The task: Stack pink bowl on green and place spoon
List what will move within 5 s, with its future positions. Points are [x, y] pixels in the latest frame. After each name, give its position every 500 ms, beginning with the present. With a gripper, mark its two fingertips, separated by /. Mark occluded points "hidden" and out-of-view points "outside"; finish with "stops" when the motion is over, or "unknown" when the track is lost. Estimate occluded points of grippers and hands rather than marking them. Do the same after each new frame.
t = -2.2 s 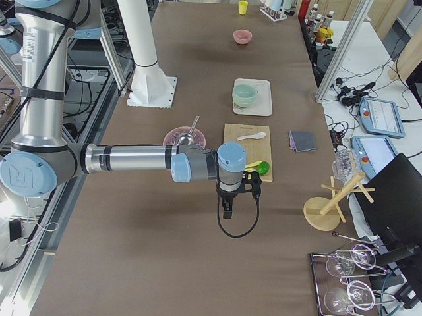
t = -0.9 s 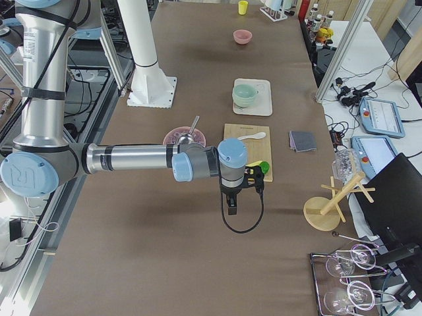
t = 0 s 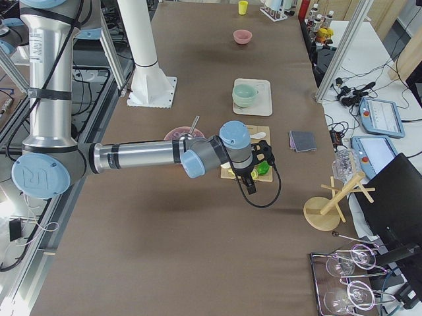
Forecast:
small pink bowl: [243, 37] [243, 37] [243, 37] [243, 37] [243, 37] [243, 37] [246, 37] [244, 47] [241, 60] [239, 71] [242, 78]
robot's left gripper: outside [246, 2]/[242, 7] [244, 16]/[241, 21] [243, 24]/[240, 29] [242, 30]/[239, 33] [240, 33]/[240, 33] [242, 33]/[242, 33] [245, 31]/[245, 31] [236, 50]/[236, 50] [234, 68]/[234, 68] [238, 77]/[238, 77]
robot's right gripper: [242, 171]/[251, 191] [245, 163]/[253, 181] [243, 161]/[249, 179] stops

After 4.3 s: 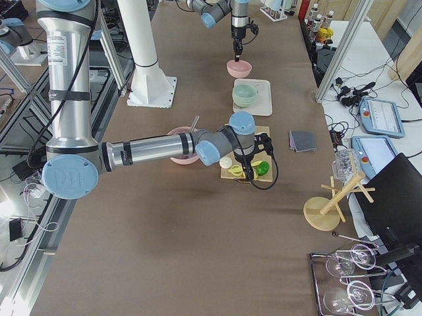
small pink bowl: [239, 68] [241, 75] [243, 82] [244, 88] stops
robot's left gripper: [233, 63]/[233, 63] [238, 75]/[238, 76] [237, 79]/[237, 79] [238, 82]/[238, 82] [237, 84]/[237, 84] [237, 84]/[237, 85] [238, 83]/[239, 86] [239, 68]/[240, 74] [243, 30]/[242, 36] outside/[243, 2] outside
robot's right gripper: [242, 161]/[248, 178] [242, 160]/[249, 178] [242, 160]/[249, 178] [242, 160]/[249, 178] [242, 160]/[249, 178] [242, 160]/[249, 178] [243, 160]/[249, 178] [245, 157]/[252, 174] [249, 143]/[254, 159] [248, 131]/[252, 145] [246, 131]/[249, 144]

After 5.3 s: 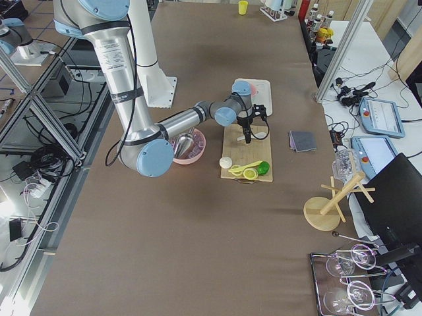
white spoon: [253, 136] [253, 136] [254, 135] [254, 127] [252, 112] [249, 97] [247, 87] [245, 88] hidden hidden hidden
robot's right gripper: [245, 131]/[248, 143] [245, 135]/[247, 142] [245, 137]/[246, 139] [250, 129]/[250, 131] [254, 107]/[255, 110] [250, 87]/[250, 90] [239, 87]/[238, 89] [238, 87]/[238, 89] [243, 82]/[242, 91] [264, 94]/[266, 105] [276, 128]/[283, 143]

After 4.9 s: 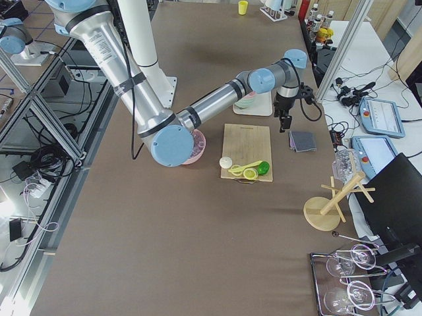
robot's right gripper: [276, 118]/[281, 132] [269, 161]/[277, 180] [250, 194]/[257, 217] [240, 201]/[243, 225] [238, 199]/[240, 223] [235, 200]/[236, 224] [227, 209]/[228, 234] [230, 207]/[230, 231] [232, 189]/[232, 213] [231, 185]/[231, 209] [231, 186]/[230, 209]

